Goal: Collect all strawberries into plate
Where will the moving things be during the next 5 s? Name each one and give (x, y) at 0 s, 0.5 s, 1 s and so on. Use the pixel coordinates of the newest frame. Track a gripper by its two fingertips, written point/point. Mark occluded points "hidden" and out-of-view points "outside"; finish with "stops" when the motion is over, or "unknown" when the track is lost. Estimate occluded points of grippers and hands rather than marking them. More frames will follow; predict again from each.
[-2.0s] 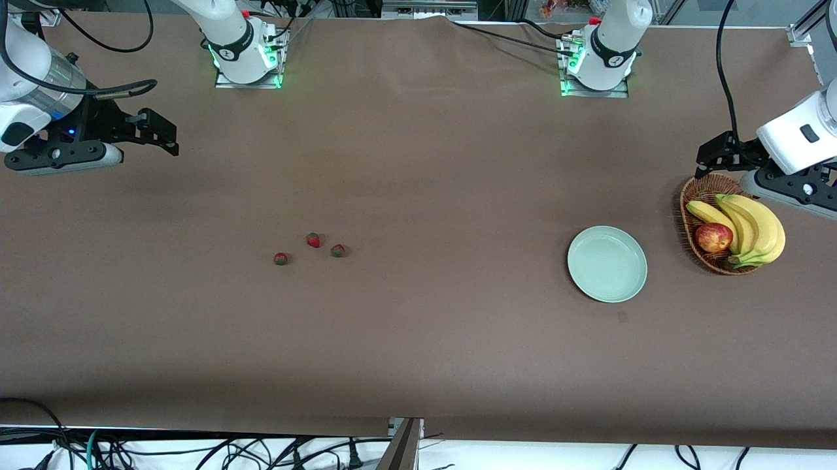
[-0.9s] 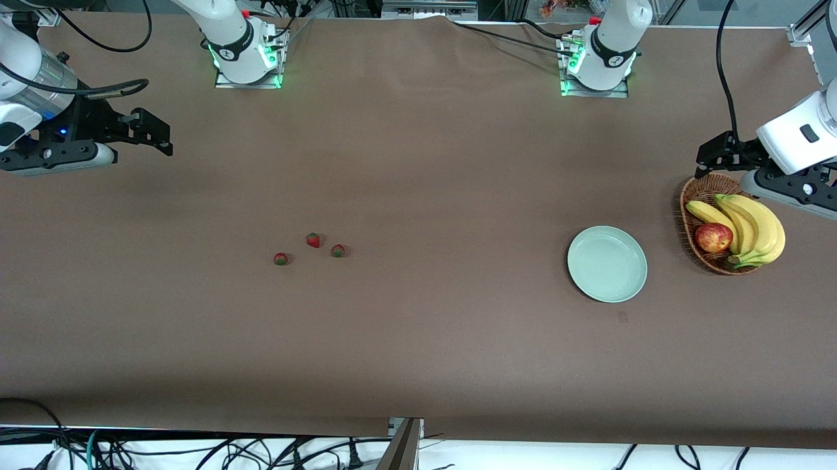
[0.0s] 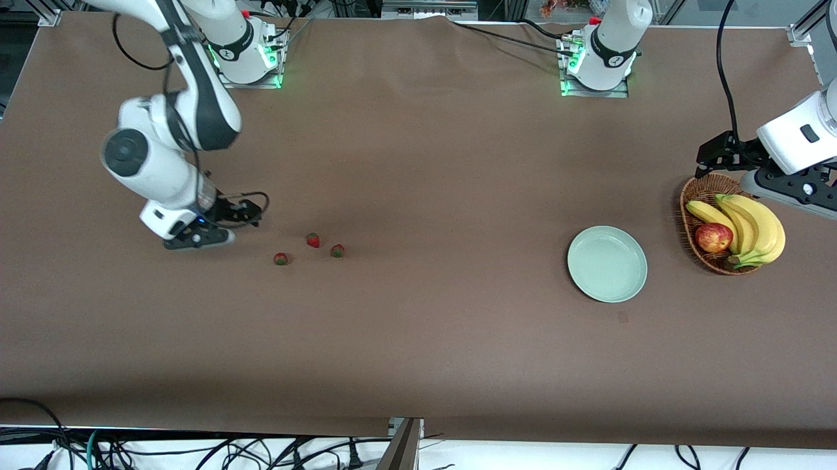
small red strawberry: (281, 259) (281, 259) hidden hidden hidden hidden (477, 231) (479, 230) hidden (479, 230) (479, 230)
robot's left gripper: (698, 174)/(752, 191) (698, 174)/(752, 191) (699, 174)/(752, 191) (699, 174)/(752, 191) (699, 173)/(752, 191) (699, 173)/(753, 191) (699, 173)/(753, 190) (699, 173)/(753, 190) (697, 166)/(749, 184) (660, 169)/(703, 187) (596, 236)/(633, 250)
robot's right gripper: (215, 229)/(252, 224) (255, 252)/(288, 247) (264, 259)/(289, 255) (271, 261)/(283, 260) (286, 260)/(298, 260) (387, 241)/(398, 243) (475, 227)/(485, 231) (473, 228)/(489, 234) (435, 238)/(466, 250) (334, 260)/(370, 265) (324, 251)/(355, 254)

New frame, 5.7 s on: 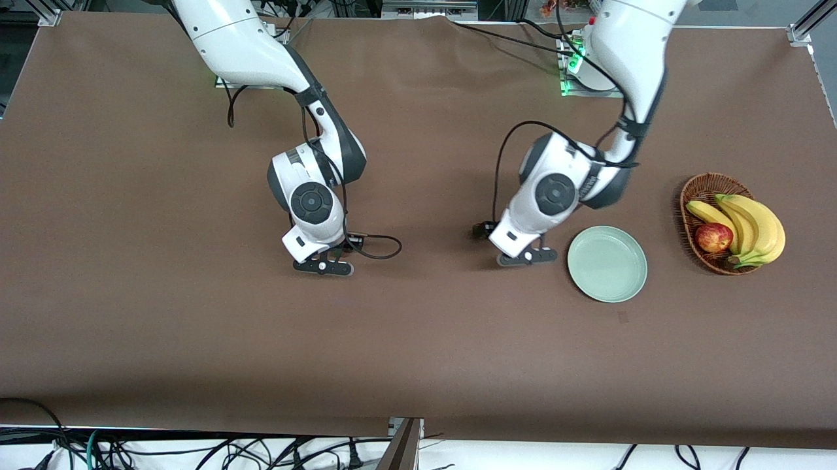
robot's left gripper: (488, 236)/(522, 233) (460, 226)/(487, 222) (465, 230)/(486, 226) (470, 231)/(485, 228) (482, 236)/(495, 234) (565, 247)/(580, 247) (619, 253)/(632, 257) (614, 253)/(644, 263) (616, 257)/(650, 269) (608, 255)/(642, 267) (534, 244)/(571, 245)
robot's right gripper: (323, 246)/(349, 249) (324, 247)/(347, 250) (324, 248)/(345, 251) (326, 248)/(344, 251) (329, 249)/(341, 251) (341, 249)/(353, 251) (417, 232)/(428, 237) (465, 232)/(474, 237) (436, 237)/(464, 252) (343, 256)/(379, 263) (291, 255)/(325, 257)

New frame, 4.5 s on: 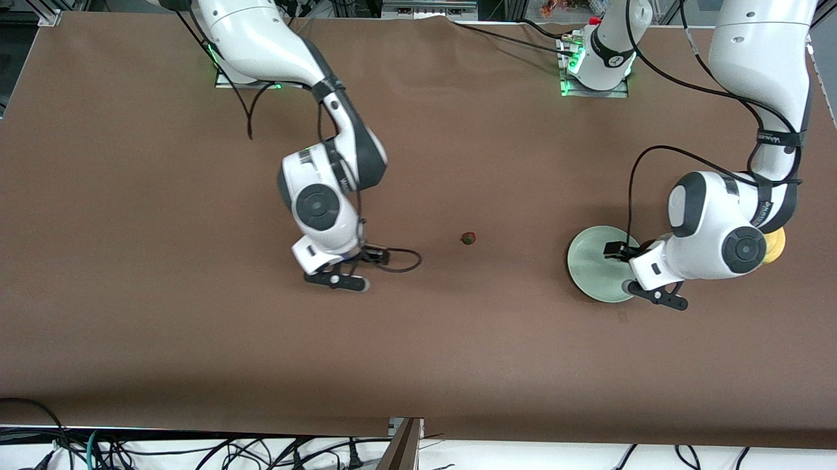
small red strawberry: (468, 238) (468, 238) (468, 238) hidden hidden hidden hidden (595, 240) (595, 240) (595, 240) hidden
small red strawberry: hidden hidden hidden hidden hidden hidden hidden (433, 238) (465, 242) (487, 249) (510, 256)
robot's left gripper: (606, 255)/(641, 267) (531, 243)/(567, 244) (468, 246)/(501, 236) (457, 242)/(476, 236) (470, 244)/(481, 240) (543, 258)/(556, 256) (586, 257)/(598, 260) (577, 255)/(610, 261) (586, 259)/(623, 266) (565, 254)/(601, 259) (544, 252)/(580, 253)
robot's right gripper: (339, 256)/(375, 263) (290, 255)/(324, 257) (290, 248)/(321, 250) (297, 243)/(322, 244) (305, 241)/(321, 242) (308, 241)/(319, 242) (339, 240)/(351, 241) (424, 233)/(434, 238) (466, 241)/(475, 246) (466, 238)/(486, 247) (437, 244)/(466, 256)

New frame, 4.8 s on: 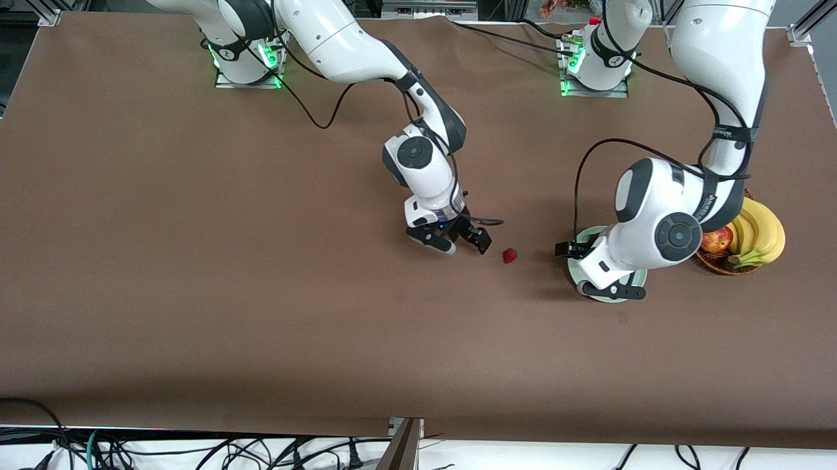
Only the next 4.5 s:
small red strawberry: (510, 256) hidden hidden hidden hidden (614, 274) (604, 279) (603, 288) stops
robot's left gripper: (560, 253)/(596, 257) (524, 261)/(559, 260) (499, 272)/(532, 270) (506, 274)/(520, 273) (552, 278)/(566, 278) (610, 272)/(623, 274) (598, 272)/(631, 278) (647, 243)/(691, 254) (721, 171)/(778, 179) (708, 165)/(762, 171)
robot's right gripper: (455, 241)/(481, 252) (392, 248)/(427, 258) (315, 236)/(355, 240) (282, 203)/(326, 204) (205, 185)/(253, 183) (156, 160)/(205, 155) (147, 160)/(198, 156) (137, 160)/(190, 156) stops

